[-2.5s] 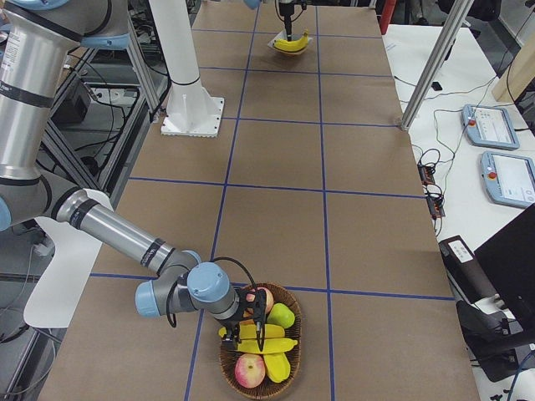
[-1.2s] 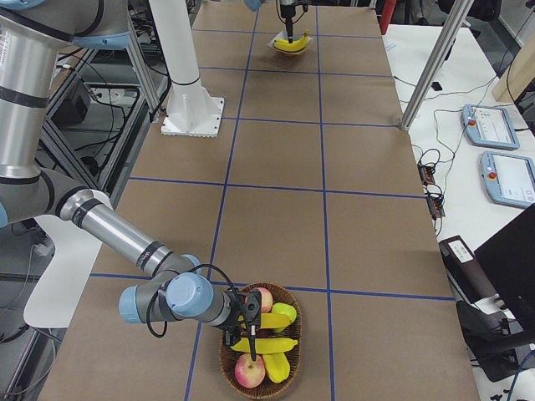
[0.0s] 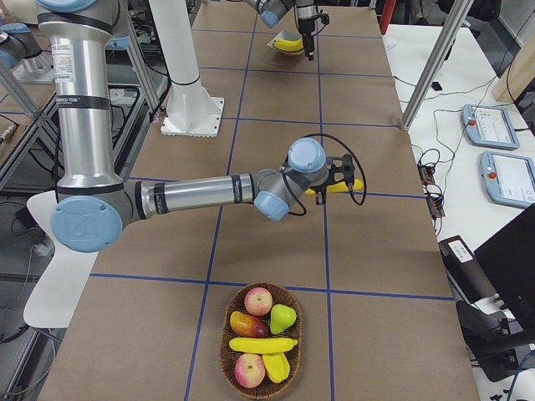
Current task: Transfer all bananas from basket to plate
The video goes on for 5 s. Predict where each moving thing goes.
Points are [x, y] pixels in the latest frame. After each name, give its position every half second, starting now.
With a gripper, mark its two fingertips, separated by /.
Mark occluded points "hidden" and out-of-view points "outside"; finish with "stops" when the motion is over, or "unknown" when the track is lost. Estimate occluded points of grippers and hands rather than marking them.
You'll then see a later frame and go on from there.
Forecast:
yellow banana: [334, 187] [324, 151] [313, 114] [305, 86] [304, 82] [302, 77] [303, 69] [304, 58] [306, 47] [306, 37] [303, 29]
robot's left gripper: [307, 57]/[310, 61] [312, 64]/[317, 66] [311, 69]/[316, 68] [308, 72]/[312, 70] [304, 76]/[308, 74] [302, 78]/[306, 76] [303, 80]/[305, 79] [303, 80]/[305, 80] [309, 62]/[311, 62] [308, 42]/[309, 43] [306, 35]/[306, 38]
robot's right gripper: [322, 185]/[323, 197] [320, 119]/[320, 129] [303, 93]/[303, 103] [290, 82]/[290, 91] [288, 76]/[288, 85] [288, 72]/[288, 82] [288, 71]/[289, 81] [287, 67]/[289, 88] [293, 90]/[294, 111] [297, 102]/[296, 123] [298, 104]/[298, 125]

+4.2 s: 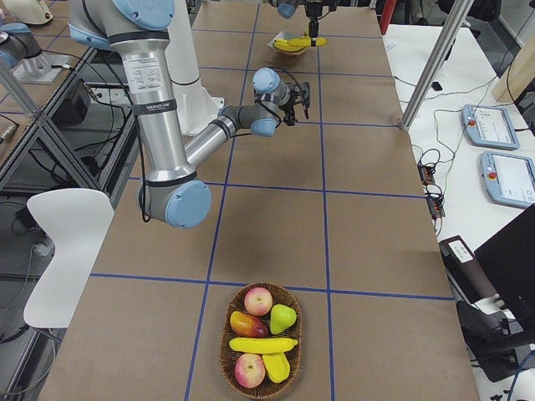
yellow banana: [307, 42] [305, 33] [302, 26] [298, 26] [294, 26] [292, 26] [291, 28] [290, 31] [288, 38] stops
robot's left gripper: [311, 49]/[312, 50] [306, 39]/[307, 41] [305, 29]/[305, 32] [301, 21]/[300, 26] [296, 27]/[295, 32] [293, 31]/[292, 36] [292, 32]/[291, 38] [292, 33]/[291, 39] [294, 30]/[291, 41] [296, 28]/[293, 38] [296, 26]/[293, 35]
robot's right gripper: [295, 98]/[295, 119] [297, 103]/[297, 125] [299, 105]/[298, 126] [299, 108]/[299, 129] [299, 108]/[299, 129] [299, 109]/[298, 129] [299, 109]/[298, 129] [299, 109]/[298, 130] [299, 108]/[298, 129] [297, 110]/[296, 131] [304, 136]/[303, 158]

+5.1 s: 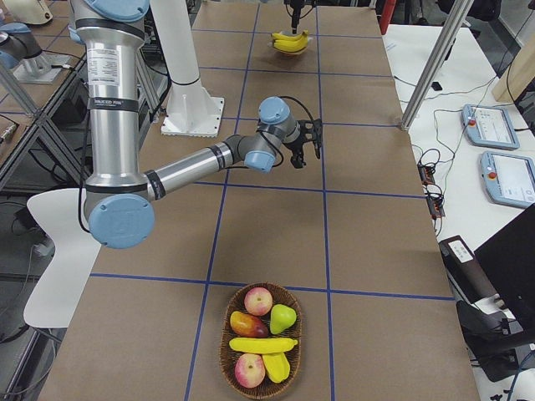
yellow banana: [263, 345] [263, 345] [263, 345] [263, 345] [263, 345] [263, 345] [263, 345] [263, 345] [272, 336] [282, 326] [304, 295]
robot's right gripper: [305, 142]/[304, 164] [306, 210]/[303, 235] [289, 276]/[285, 306] [254, 307]/[249, 339] [245, 321]/[240, 354] [248, 325]/[242, 358] [254, 329]/[248, 361] [256, 334]/[251, 356] [263, 331]/[261, 344] [270, 321]/[268, 335] [278, 308]/[278, 322]

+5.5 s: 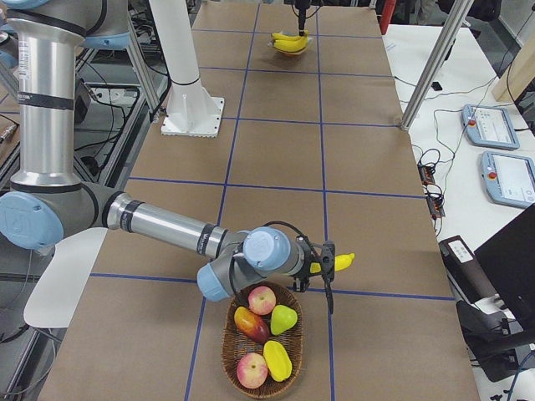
yellow banana: [324, 266] [344, 201] [347, 145] [338, 115] [326, 104] [323, 100] [321, 96] [320, 95] stops
robot's left gripper: [301, 29]/[300, 37] [311, 35]/[312, 42] [315, 44]/[318, 49] [312, 55]/[316, 59] [313, 72]/[316, 75] [320, 83]/[323, 86] [323, 85]/[326, 88] [324, 89]/[327, 93] [321, 95]/[323, 97] stops
robot's right gripper: [311, 262]/[310, 275] [341, 197]/[341, 208] [340, 137]/[340, 147] [323, 104]/[322, 113] [313, 99]/[311, 107] [310, 96]/[308, 104] [308, 92]/[307, 100] [308, 90]/[306, 98] [308, 89]/[307, 98] [309, 89]/[307, 99] [307, 87]/[303, 109]

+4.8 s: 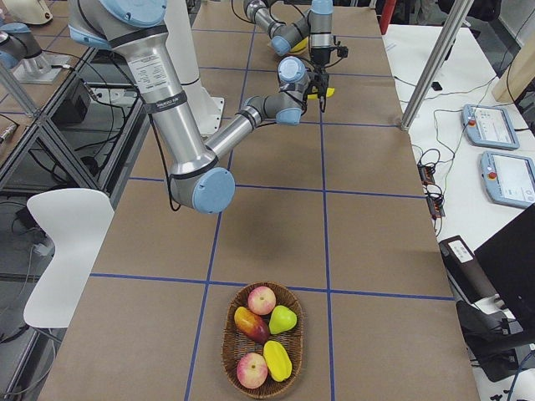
yellow banana: [318, 94] [314, 88] [305, 70] [297, 53] [291, 43] [288, 42] stops
robot's left gripper: [318, 97]/[320, 99] [315, 92]/[316, 94] [308, 69]/[308, 73] [300, 55]/[299, 61] [295, 48]/[295, 54] [292, 44]/[291, 50] [292, 42]/[292, 48] [293, 41]/[292, 48] [294, 36]/[292, 51] [298, 35]/[296, 50] [306, 30]/[303, 41]
robot's right gripper: [309, 84]/[305, 104] [306, 94]/[302, 116] [310, 101]/[305, 123] [311, 105]/[307, 127] [312, 107]/[307, 128] [312, 106]/[307, 127] [311, 104]/[307, 126] [311, 102]/[307, 124] [310, 101]/[307, 123] [314, 103]/[310, 125] [326, 129]/[323, 153]

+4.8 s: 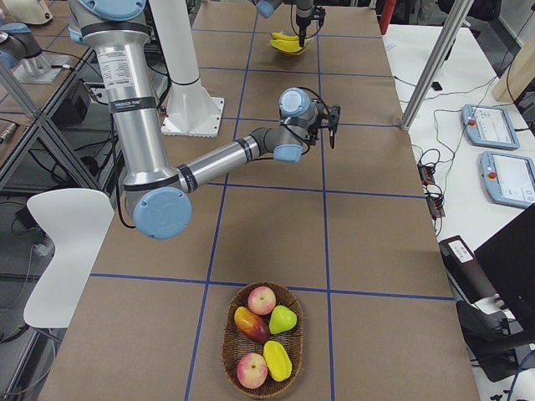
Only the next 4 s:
robot's left gripper: [302, 34]/[300, 48] [310, 19]/[307, 29] [316, 2]/[312, 10] outside/[313, 4] outside/[310, 5] stops
robot's right gripper: [321, 114]/[317, 138] [331, 144]/[328, 169] [337, 178]/[338, 204] [325, 203]/[331, 230] [310, 211]/[315, 238] [310, 206]/[315, 232] [312, 203]/[318, 228] [313, 200]/[320, 225] [312, 199]/[320, 224]

